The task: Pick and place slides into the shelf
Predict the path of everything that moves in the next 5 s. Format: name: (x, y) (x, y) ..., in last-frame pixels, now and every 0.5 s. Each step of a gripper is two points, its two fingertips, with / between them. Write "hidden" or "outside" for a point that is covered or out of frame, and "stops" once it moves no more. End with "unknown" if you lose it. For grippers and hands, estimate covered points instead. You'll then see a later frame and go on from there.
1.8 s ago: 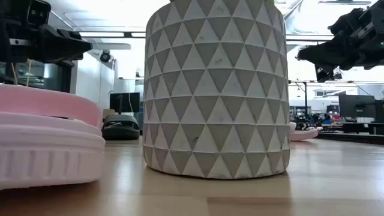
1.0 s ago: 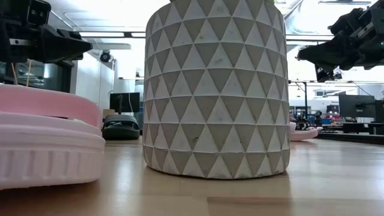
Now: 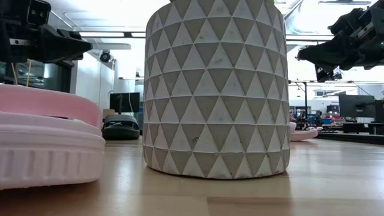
robot's left gripper: (90, 47)/(90, 47) (90, 47)/(90, 47) (90, 46)/(90, 46) (90, 46)/(89, 46) (90, 47)/(90, 47) (91, 47)/(91, 47) (96, 48)/(96, 48) (101, 39)/(101, 39) stops
robot's right gripper: (299, 55)/(299, 55) (299, 55)/(299, 55) (299, 55)/(299, 55) (299, 55)/(299, 55) (299, 50)/(299, 50) (294, 46)/(294, 46) (299, 26)/(299, 26) (300, 7)/(300, 7) (283, 14)/(283, 14) (275, 31)/(275, 31) (269, 52)/(270, 52)

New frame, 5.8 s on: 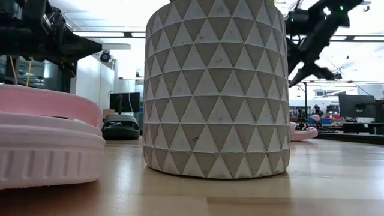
pink slide sandal: (289, 132) (289, 132) (289, 132) (289, 132) (289, 132) (288, 131) (285, 130) (282, 125) (280, 111) (281, 91) (279, 70)
robot's right gripper: (282, 82)/(288, 87) (289, 97)/(296, 103) (293, 102)/(306, 110) (289, 111)/(302, 118) (284, 115)/(297, 122) (275, 116)/(285, 125) (275, 116)/(283, 124) (276, 118)/(278, 119) (275, 102)/(276, 102) (285, 80)/(285, 80) (286, 54)/(286, 54)

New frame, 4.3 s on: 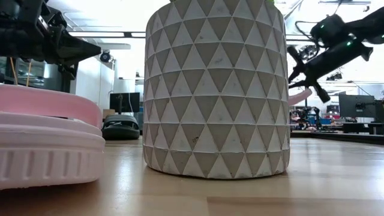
pink slide sandal: (282, 99) (280, 79) (278, 58) hidden hidden hidden hidden hidden hidden hidden hidden
robot's left gripper: (100, 51)/(100, 51) (100, 51)/(100, 51) (100, 51)/(100, 51) (100, 51)/(100, 51) (100, 51)/(100, 51) (101, 51)/(101, 51) (100, 14)/(100, 14) (124, 12)/(124, 12) (133, 35)/(133, 35) (138, 43)/(138, 43) (141, 44)/(141, 44)
robot's right gripper: (280, 88)/(280, 88) (287, 65)/(287, 65) (278, 45)/(278, 45) (259, 49)/(259, 49) (246, 55)/(246, 55) (231, 55)/(231, 55) (228, 57)/(228, 57) (224, 49)/(224, 49) (216, 58)/(216, 58) (217, 69)/(217, 69) (219, 72)/(219, 72)

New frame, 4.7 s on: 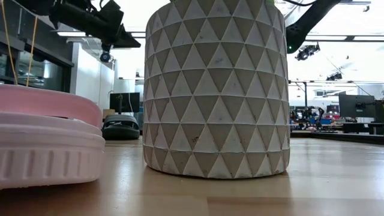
robot's left gripper: (140, 45)/(140, 45) (140, 44)/(141, 44) (141, 44)/(141, 44) (141, 44)/(141, 43) (141, 43)/(141, 43) (141, 44)/(141, 44) (141, 44)/(141, 44) (141, 44)/(141, 44) (142, 43)/(142, 43) (141, 42)/(141, 42) (140, 36)/(140, 36)
robot's right gripper: (219, 71)/(219, 71) (217, 73)/(217, 73) (218, 74)/(218, 74) (217, 71)/(219, 76) (217, 70)/(219, 78) (217, 71)/(220, 79) (218, 72)/(221, 79) (223, 73)/(228, 79) (227, 69)/(233, 75) (245, 58)/(252, 64) (253, 50)/(259, 57)

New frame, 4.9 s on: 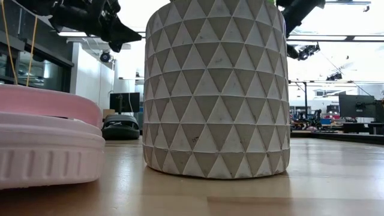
pink slide sandal: (43, 137) (43, 137) (43, 137) (43, 137) (43, 137) (43, 137) (43, 137) (44, 139) (45, 146) (47, 151) (47, 154)
robot's left gripper: (140, 37)/(140, 37) (132, 29)/(132, 29) (92, 35)/(92, 35) (65, 46)/(65, 46) (51, 63)/(51, 63) (36, 88)/(24, 76) (32, 108)/(16, 89) (41, 108)/(29, 88) (40, 119)/(28, 99) (42, 126)/(30, 103) (36, 110)/(30, 99)
robot's right gripper: (251, 53)/(257, 60) (273, 42)/(278, 50) (277, 36)/(281, 45) (277, 37)/(282, 45) (279, 35)/(283, 43) (280, 33)/(284, 42) (280, 33)/(284, 42) stops

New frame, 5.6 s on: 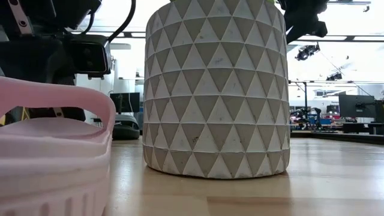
pink slide sandal: (47, 155) (47, 143) (56, 127) (78, 84) (103, 51) (129, 21) (147, 4) (153, 8) (164, 16) hidden hidden
robot's left gripper: (36, 106)/(35, 104) (37, 80)/(37, 80) (49, 59)/(49, 59) (51, 36)/(51, 36) outside outside outside outside (161, 3)/(161, 3) (174, 6)/(174, 6) (183, 6)/(183, 6)
robot's right gripper: (281, 36)/(285, 44) (281, 36)/(285, 44) (280, 37)/(285, 44) (280, 37)/(284, 45) (268, 29)/(271, 38) (253, 14)/(256, 24) (231, 2)/(232, 13) outside/(221, 4) (205, 5)/(207, 13) (198, 2)/(199, 11) outside/(199, 8)

